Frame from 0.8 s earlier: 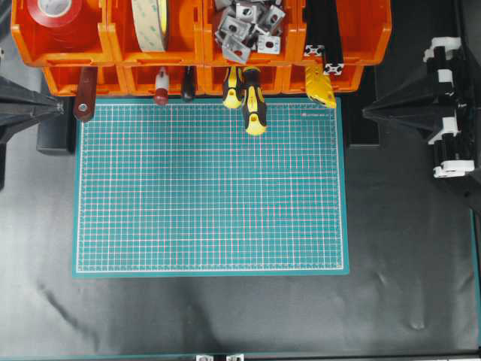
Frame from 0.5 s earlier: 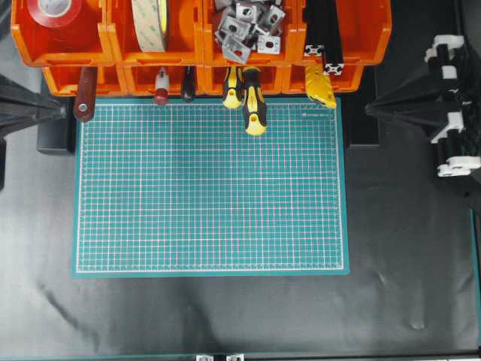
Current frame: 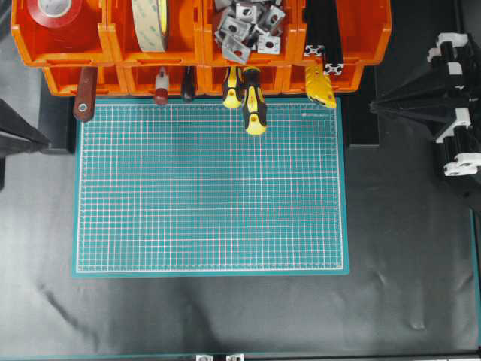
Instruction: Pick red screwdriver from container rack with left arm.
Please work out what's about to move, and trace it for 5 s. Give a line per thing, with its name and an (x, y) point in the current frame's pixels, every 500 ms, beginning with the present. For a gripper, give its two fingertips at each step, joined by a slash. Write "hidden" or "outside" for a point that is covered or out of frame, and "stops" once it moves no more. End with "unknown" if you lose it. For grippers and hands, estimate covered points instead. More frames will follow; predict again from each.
wooden-handled putty knife: (89, 66) (89, 66) (89, 66) (89, 66) (89, 66) (89, 66) (89, 69) (87, 90) (95, 139) (186, 208) (237, 191)
robot's left gripper: (50, 139)/(48, 144) (69, 148)/(70, 153) (70, 139)/(70, 143) (76, 114)/(82, 149) (80, 84)/(91, 138) (83, 79)/(92, 128) (88, 96)/(92, 121) (73, 124)/(77, 142) (45, 191)/(47, 209) (173, 251)/(167, 264) (230, 209)/(223, 221)
robot's right gripper: (379, 106)/(378, 97) (383, 107)/(382, 98) (388, 106)/(386, 98) (388, 108)/(386, 100) (389, 108)/(388, 100) (394, 111)/(393, 103) (410, 109)/(409, 100) (411, 109)/(409, 100) (410, 110)/(408, 101) (413, 109)/(411, 101) (410, 114)/(408, 107)

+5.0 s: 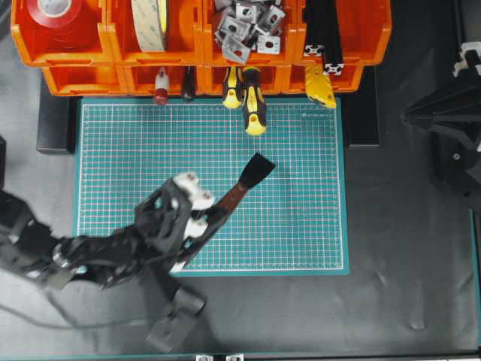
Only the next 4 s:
wooden-handled putty knife: (237, 192) (233, 178) (229, 176) (228, 180) (227, 185) (225, 194) stops
robot's left gripper: (229, 210)/(222, 222) (228, 189)/(221, 201) (226, 184)/(219, 202) (221, 178)/(206, 225) (198, 183)/(204, 237) (196, 184)/(206, 239) (140, 177)/(144, 241) (42, 119)/(34, 191) (22, 100)/(12, 172)

